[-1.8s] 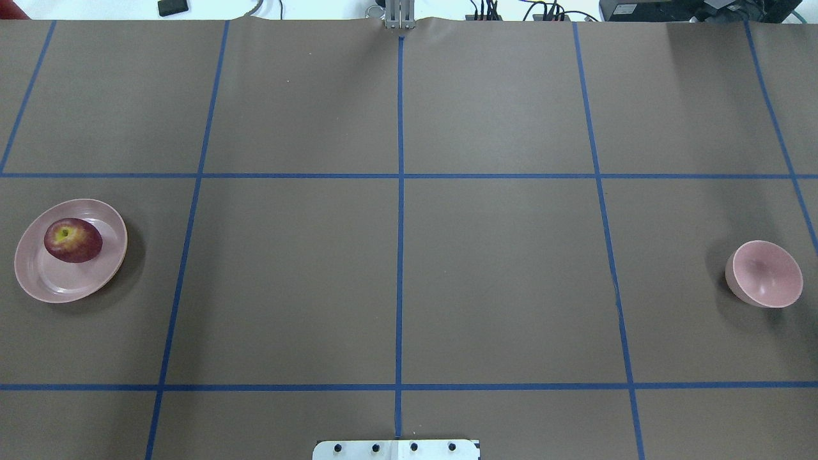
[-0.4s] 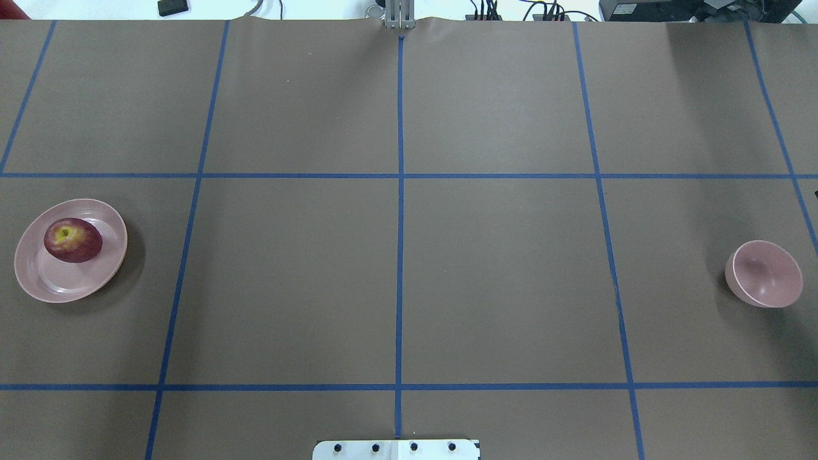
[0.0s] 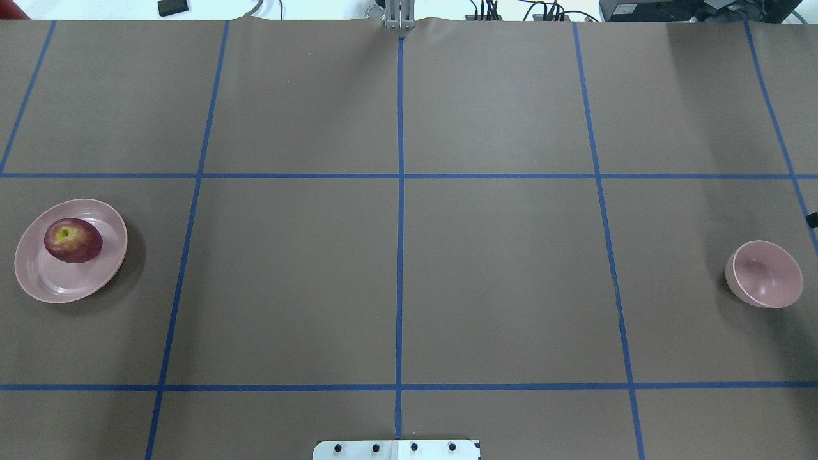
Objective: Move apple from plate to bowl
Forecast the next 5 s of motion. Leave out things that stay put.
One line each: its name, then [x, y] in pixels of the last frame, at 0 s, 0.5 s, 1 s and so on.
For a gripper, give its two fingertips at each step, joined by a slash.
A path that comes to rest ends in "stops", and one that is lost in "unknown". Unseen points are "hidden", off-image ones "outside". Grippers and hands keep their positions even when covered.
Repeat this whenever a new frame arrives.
pink bowl: [763, 273] [763, 273] [760, 274] [729, 247] [673, 207] [565, 188] [452, 207] [414, 228] [397, 248] stops
robot's right gripper: [794, 241]/outside [772, 270]/[798, 265] [774, 272]/[775, 271] [752, 254]/[753, 254] [676, 204]/[678, 204] [552, 195]/[554, 196] [457, 221]/[459, 222] [426, 252]/[428, 252] [415, 250]/[435, 254] [444, 185]/[495, 194] [581, 105]/[632, 107]

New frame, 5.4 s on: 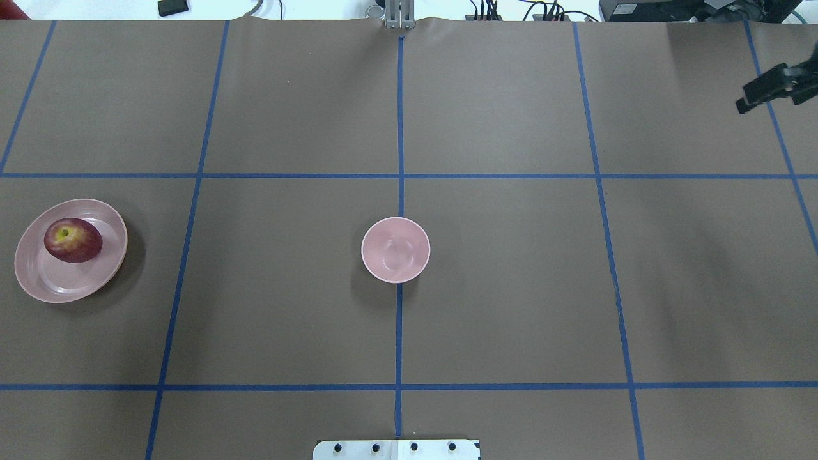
red apple: [73, 240] [73, 240] [73, 240] [73, 240] [73, 240] [73, 240] [76, 239] [83, 234] [122, 211] [211, 205] [323, 213]
robot's left gripper: outside outside outside/[44, 238] [29, 225]/[76, 237] [50, 228]/[94, 240] [56, 236]/[99, 248] [60, 238]/[99, 250] [70, 236]/[105, 246] [116, 205]/[152, 212] [217, 197]/[258, 200] [314, 214]/[358, 213]
robot's right gripper: [739, 111]/[788, 103] outside outside stops

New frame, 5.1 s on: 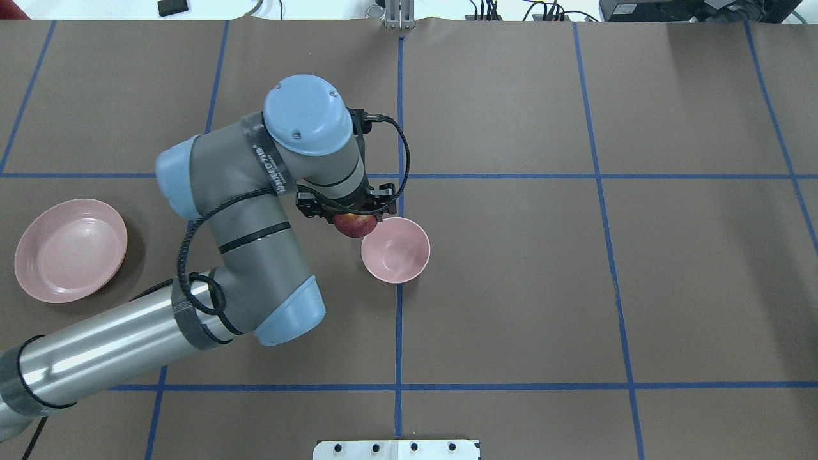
red apple: [355, 216] [387, 240] [392, 244] [395, 246] stops
robot's left gripper: [337, 219]/[380, 218] [369, 242]/[411, 241] [375, 247]/[416, 246] [373, 247]/[421, 247] [365, 236]/[416, 235] [254, 205]/[308, 215] [60, 151]/[111, 171] outside outside outside outside

